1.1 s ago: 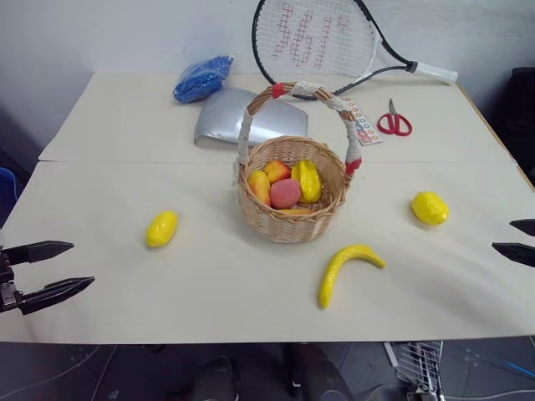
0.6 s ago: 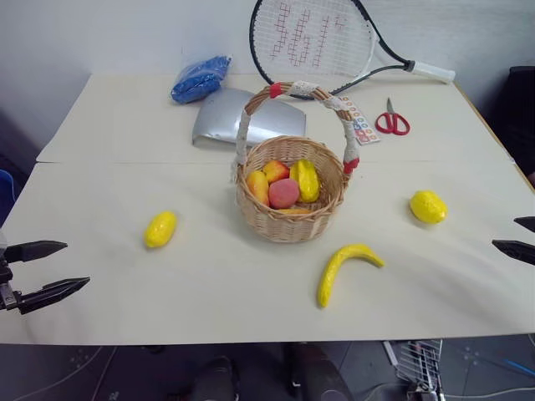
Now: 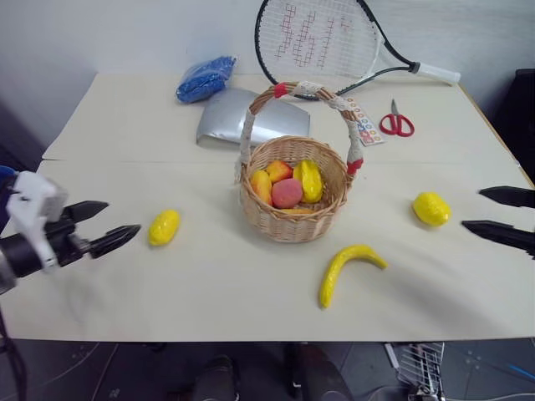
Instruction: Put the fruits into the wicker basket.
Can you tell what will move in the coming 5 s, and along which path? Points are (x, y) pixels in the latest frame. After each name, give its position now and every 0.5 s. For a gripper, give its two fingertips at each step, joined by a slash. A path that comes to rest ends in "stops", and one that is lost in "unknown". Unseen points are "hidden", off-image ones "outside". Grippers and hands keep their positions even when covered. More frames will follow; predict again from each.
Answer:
yellow oblong mango: (162, 228) (166, 226) (163, 227) (258, 177) (290, 199) (293, 201) (286, 199) (287, 198) (287, 198) (286, 198) (293, 196)
yellow banana: (341, 266) (344, 266) (344, 266) (351, 268) (349, 267) (346, 266) (344, 265) (341, 263) (336, 250) (300, 173) (294, 171)
yellow lemon: (430, 208) (434, 210) (434, 210) (443, 216) (440, 213) (436, 211) (433, 211) (434, 211) (436, 211) hidden hidden
wicker basket: (294, 177) (298, 177) (298, 177) (308, 178) (306, 177) (301, 177) (299, 177) stops
left gripper: (110, 204)/(141, 226) (155, 212)/(184, 225) (160, 220)/(179, 230) (261, 165)/(272, 191) (287, 152)/(303, 183) (257, 163)/(262, 203) (225, 180)/(219, 229) (235, 176)/(228, 227) (242, 173)/(235, 226) (244, 172)/(237, 226) (247, 172)/(240, 225)
right gripper: (477, 192)/(461, 222) (393, 172)/(395, 237) (387, 165)/(380, 222) (399, 193)/(381, 231) (411, 211)/(390, 243) (437, 229)/(415, 259) (445, 236)/(425, 267) (394, 242)/(383, 262) (359, 236)/(352, 248) (333, 167)/(323, 180) (325, 160)/(305, 182)

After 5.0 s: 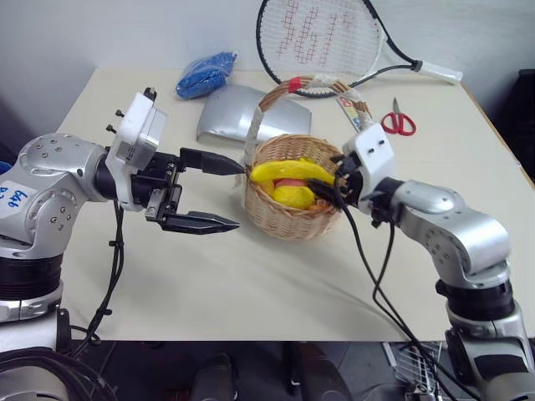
yellow oblong mango: (293, 196) (295, 200) (292, 200) (291, 200) (289, 200) (293, 199) (297, 199) (296, 197) (298, 193) (354, 195) (410, 197)
yellow banana: (294, 171) (298, 180) (293, 180) (293, 180) (291, 180) (294, 179) (298, 178) (296, 176) (297, 174) (357, 175) (418, 177)
yellow lemon: hidden (436, 211) (431, 207) (410, 199) (374, 186) (338, 177) (334, 189) (331, 189) (332, 187) (391, 198) (450, 208)
wicker basket: (299, 173) (304, 178) (299, 176) (298, 176) (296, 176) (300, 175) (305, 175) (304, 172) (305, 169) (366, 175) (428, 181)
left gripper: (247, 172)/(240, 225) (256, 165)/(247, 216) (267, 164)/(261, 217) (255, 162)/(253, 214) (245, 157)/(246, 209) (244, 155)/(245, 206) (243, 155)/(244, 206) (245, 153)/(246, 204) (248, 151)/(250, 202) (246, 144)/(248, 192) (244, 137)/(246, 183)
right gripper: (325, 160)/(305, 182) (487, 236)/(453, 251) (473, 206)/(441, 219) (416, 188)/(390, 206) (367, 172)/(348, 200) (349, 165)/(325, 190) (372, 179)/(343, 206) (375, 164)/(353, 179) (356, 143)/(347, 145) (430, 161)/(414, 173) (504, 178)/(481, 202)

